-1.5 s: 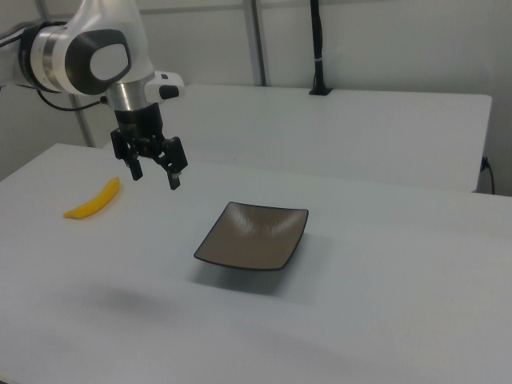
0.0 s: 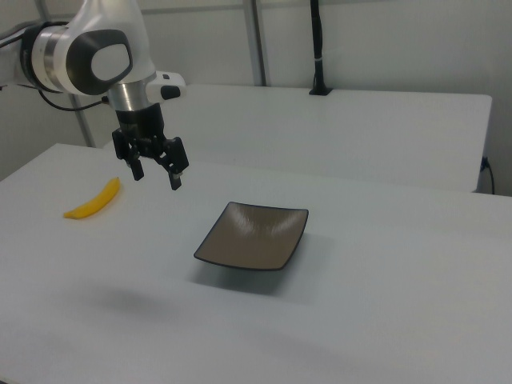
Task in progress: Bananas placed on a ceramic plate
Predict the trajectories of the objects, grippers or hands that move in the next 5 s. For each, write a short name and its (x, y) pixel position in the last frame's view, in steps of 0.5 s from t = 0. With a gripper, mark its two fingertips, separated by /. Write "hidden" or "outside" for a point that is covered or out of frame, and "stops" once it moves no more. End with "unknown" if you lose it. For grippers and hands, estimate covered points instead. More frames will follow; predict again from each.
yellow banana: (97, 202) (97, 202) (97, 202) (97, 202) (97, 202) (97, 202) (97, 202) (97, 202) (97, 202) (96, 198) (95, 190)
gripper: (177, 188)/(142, 179) (176, 188)/(142, 180) (176, 188)/(142, 180) (180, 187)/(146, 179) (162, 184)/(134, 172) (137, 176)/(113, 161) (114, 178)/(91, 163) (113, 188)/(91, 173) (103, 206)/(82, 193) (99, 207)/(91, 203) (102, 193)/(94, 189)

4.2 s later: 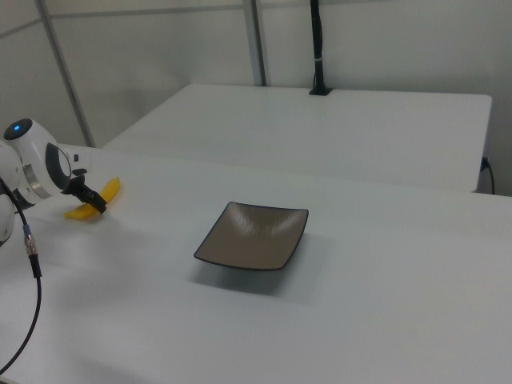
yellow banana: (97, 202) (94, 195) (98, 186) (108, 176) (141, 172) (176, 187) (212, 211) (248, 235) (253, 242) (248, 242) (244, 243)
gripper: (103, 211)/(85, 200) (99, 206)/(92, 202) (106, 190)/(98, 186) (120, 180)/(111, 178) (153, 176)/(142, 176) (196, 172)/(184, 173) (220, 186)/(208, 186) (246, 203)/(225, 203) (249, 201)/(216, 199) (222, 185)/(193, 178) (191, 174)/(162, 163)

